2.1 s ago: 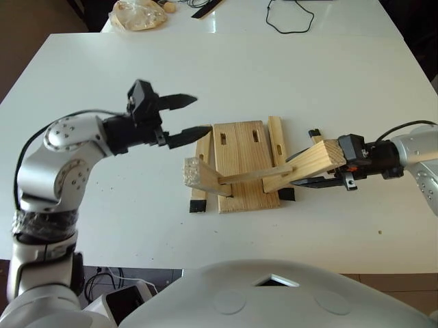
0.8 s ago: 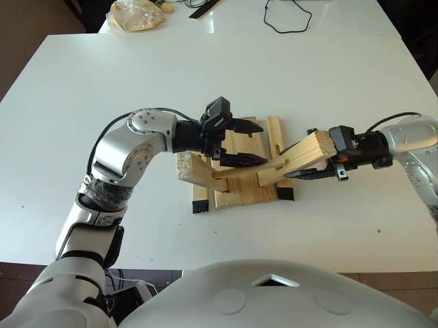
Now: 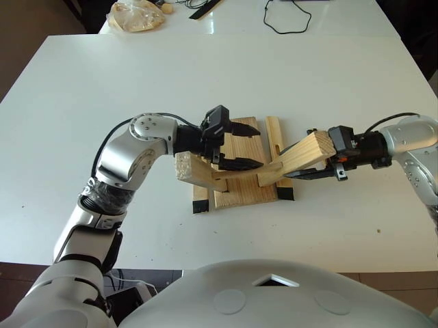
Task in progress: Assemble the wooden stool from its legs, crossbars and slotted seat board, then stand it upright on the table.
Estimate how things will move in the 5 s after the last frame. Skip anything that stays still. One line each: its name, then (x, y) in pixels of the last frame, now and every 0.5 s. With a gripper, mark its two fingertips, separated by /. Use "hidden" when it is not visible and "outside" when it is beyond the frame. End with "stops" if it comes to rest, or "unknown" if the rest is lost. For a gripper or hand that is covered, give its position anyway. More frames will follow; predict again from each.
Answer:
wooden stool leg: (200, 173) (202, 172) (201, 169) (202, 163) (202, 163) (203, 162) (203, 162) (203, 162) (199, 161) stops
wooden stool leg: (296, 159) (299, 159) (299, 159) (292, 156) (291, 154) (291, 151) (291, 149) (291, 149) (288, 151) stops
short wooden crossbar: (247, 172) (249, 171) (249, 169) (245, 167) (245, 166) (245, 165) stops
wooden leg with black tip: (201, 169) (203, 168) (203, 168) (202, 169) (201, 169) (201, 169) (201, 169) (201, 169) (201, 169) (190, 169) (178, 170)
wooden leg with black tip: (281, 159) (281, 159) (281, 159) (281, 159) (281, 159) (281, 159) (281, 159) (281, 159) (282, 159) (298, 161) (317, 164)
left gripper: (261, 133)/(264, 164) (174, 96)/(189, 125) (196, 148)/(203, 186) (220, 158)/(224, 191) (210, 159)/(215, 192) (200, 159)/(205, 193) (190, 160)/(196, 195) (184, 125)/(198, 158) (194, 127)/(209, 159) (188, 127)/(204, 159) (177, 124)/(195, 156)
right gripper: (279, 154)/(283, 176) (281, 154)/(285, 176) (281, 154)/(285, 176) (274, 152)/(278, 174) (276, 150)/(280, 173) (278, 148)/(282, 172) (281, 146)/(284, 172) (280, 132)/(288, 163) (271, 144)/(277, 171) (280, 150)/(283, 169) (294, 153)/(294, 162)

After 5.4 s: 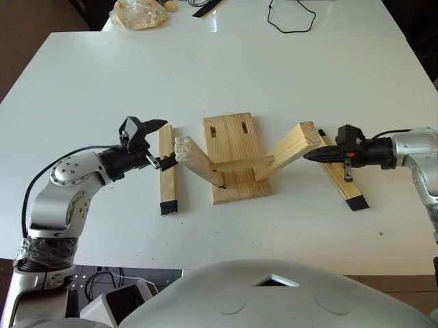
slotted wooden seat board: (234, 157) (242, 160) (232, 152) (224, 121) (224, 109) (229, 123) (233, 145) (235, 153) (235, 159) (237, 162) (238, 163)
wooden stool leg: (198, 161) (224, 171) (250, 159) (208, 114) (207, 99) (241, 113) (280, 135) (287, 124) (286, 105) (282, 95) (282, 94)
wooden stool leg: (287, 151) (305, 142) (294, 113) (268, 90) (267, 77) (275, 78) (279, 85) (258, 86) (231, 85) (214, 88) (213, 89)
short wooden crossbar: (242, 164) (262, 163) (270, 139) (237, 109) (237, 95) (255, 102) (272, 116) (266, 112) (256, 104) (247, 102) (247, 102)
left gripper: (168, 122)/(187, 153) (211, 162)/(234, 196) (245, 166)/(269, 197) (204, 119)/(224, 146) (206, 103)/(223, 131) (215, 105)/(230, 135) (210, 103)/(221, 135) (207, 112)/(216, 143) (205, 123)/(212, 152) (201, 135)/(210, 163) (180, 135)/(198, 161)
right gripper: (305, 154)/(303, 157) (299, 210)/(298, 213) (280, 164)/(279, 167) (281, 168)/(280, 174) (278, 172)/(278, 179) (279, 178)/(279, 185) (283, 186)/(283, 193) (278, 173)/(278, 179) (272, 154)/(270, 160) (268, 147)/(267, 153) (321, 137)/(317, 143)

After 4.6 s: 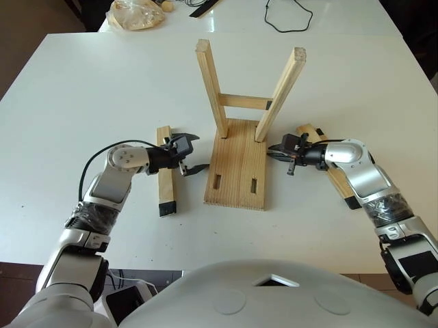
short crossbar with black tips: (332, 150) (332, 150) (331, 150) (331, 150) (334, 150) (337, 149) (337, 149) (337, 149) (341, 131) (316, 104) (286, 104)
left gripper: (200, 138)/(209, 165) (175, 134)/(195, 160) (174, 134)/(196, 159) (178, 135)/(200, 159) (178, 136)/(199, 159) (178, 137)/(199, 160) (178, 136)/(199, 159) (178, 133)/(199, 157) (178, 119)/(201, 145) (214, 110)/(232, 140) (244, 112)/(255, 142)
right gripper: (268, 148)/(266, 154) (334, 135)/(330, 140) (342, 141)/(337, 148) (337, 152)/(330, 162) (340, 150)/(331, 160) (343, 148)/(333, 159) (345, 146)/(332, 158) (350, 150)/(339, 161) (351, 137)/(344, 144) (331, 117)/(326, 128) (304, 118)/(302, 133)

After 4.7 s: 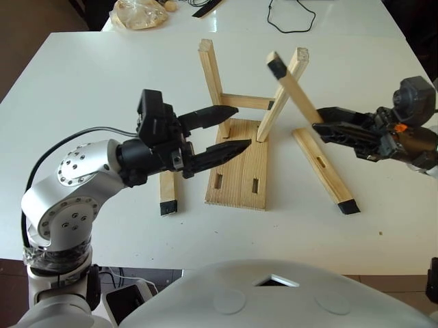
wooden leg with black tip: (168, 170) (168, 170) (168, 170) (168, 170) (168, 170) (168, 170) (168, 170) (170, 171) (169, 178) (172, 184) (176, 191)
short crossbar with black tips: (298, 95) (278, 110) (258, 126) (242, 141) (200, 134) (157, 136) (146, 150) (151, 152) (154, 158) (158, 163) (165, 168)
left gripper: (239, 109)/(252, 141) (248, 114)/(258, 142) (256, 119)/(263, 142) (256, 129)/(261, 147) (209, 123)/(216, 136) (166, 126)/(173, 137) (154, 142)/(159, 154) (162, 146)/(166, 158) (166, 153)/(168, 166) (170, 158)/(172, 170) (175, 167)/(178, 181)
right gripper: (315, 111)/(312, 125) (297, 122)/(295, 138) (279, 134)/(277, 151) (267, 135)/(266, 154) (269, 134)/(268, 152) (275, 139)/(271, 155) (277, 139)/(272, 156) (276, 138)/(271, 154) (275, 139)/(270, 155) stops

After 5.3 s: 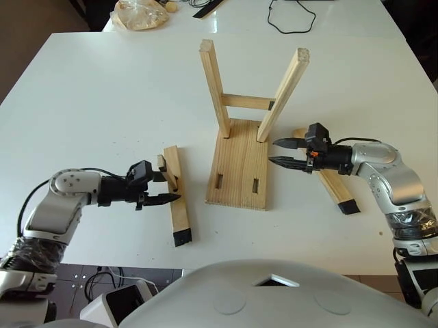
wooden leg with black tip: (177, 195) (176, 193) (175, 190) (177, 191) (177, 191) (171, 188) (165, 184) (161, 181) (161, 180) (160, 178) (195, 95)
short crossbar with black tips: (168, 173) (163, 171) (158, 169) (160, 170) (162, 171) (160, 168) (156, 165) (155, 164) (155, 165) (153, 161) (110, 79)
left gripper: (175, 178)/(181, 196) (165, 125)/(174, 143) (155, 71)/(167, 90) (176, 101)/(187, 114) (207, 158)/(214, 181) (190, 172)/(198, 197) (162, 176)/(170, 198) (142, 178)/(151, 199) (139, 180)/(148, 199) (142, 180)/(153, 195) (160, 133)/(173, 155)
right gripper: (272, 143)/(268, 159) (273, 142)/(269, 158) (274, 141)/(269, 157) (273, 142)/(269, 158) (277, 139)/(273, 156) (279, 140)/(274, 156) (279, 142)/(273, 158) (280, 143)/(273, 158) (280, 142)/(273, 157) (279, 143)/(272, 158) (266, 124)/(263, 151)

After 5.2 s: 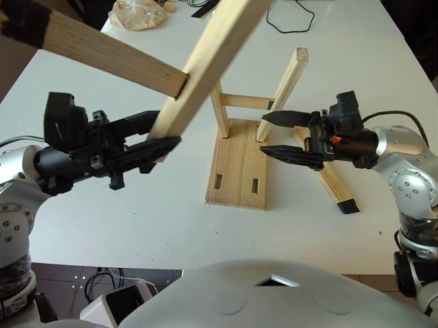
slotted wooden seat board: (238, 163) (238, 163) (238, 163) (238, 163) (238, 163) (238, 163) (240, 164) (244, 154) (247, 153) (250, 152) (252, 152)
wooden stool leg: (282, 94) (282, 94) (282, 94) (282, 94) (282, 94) (282, 94) (283, 96) (283, 85) (288, 85) (293, 85) (295, 84)
wooden stool leg: (214, 89) (214, 89) (214, 89) (214, 89) (214, 89) (214, 89) (214, 90) (217, 83) (223, 81) (228, 79) (229, 79)
short wooden crossbar: (247, 102) (247, 102) (247, 102) (247, 102) (247, 102) (247, 102) (248, 103) (249, 94) (255, 93) (260, 92) (261, 92)
wooden leg with black tip: (209, 61) (246, 89) (270, 108) (272, 113) (284, 128) (301, 151) (302, 160) (292, 152) (293, 154) (296, 154) (300, 154)
short crossbar with black tips: (92, 46) (145, 72) (178, 93) (187, 104) (218, 124) (250, 150) (250, 160) (244, 154) (247, 154) (249, 155) (253, 155)
left gripper: (168, 114)/(181, 139) (196, 129)/(210, 155) (215, 140)/(228, 167) (200, 150)/(212, 176) (171, 160)/(184, 185) (175, 155)/(188, 179) (182, 155)/(195, 179) (202, 163)/(213, 188) (204, 160)/(215, 185) (206, 159)/(217, 183) (208, 159)/(220, 184)
right gripper: (261, 117)/(259, 148) (243, 110)/(245, 150) (232, 109)/(234, 150) (235, 115)/(233, 146) (255, 128)/(253, 153) (276, 149)/(276, 169) (276, 159)/(276, 179) (270, 150)/(270, 170) (271, 153)/(269, 176) (275, 155)/(273, 181) (290, 152)/(287, 182)

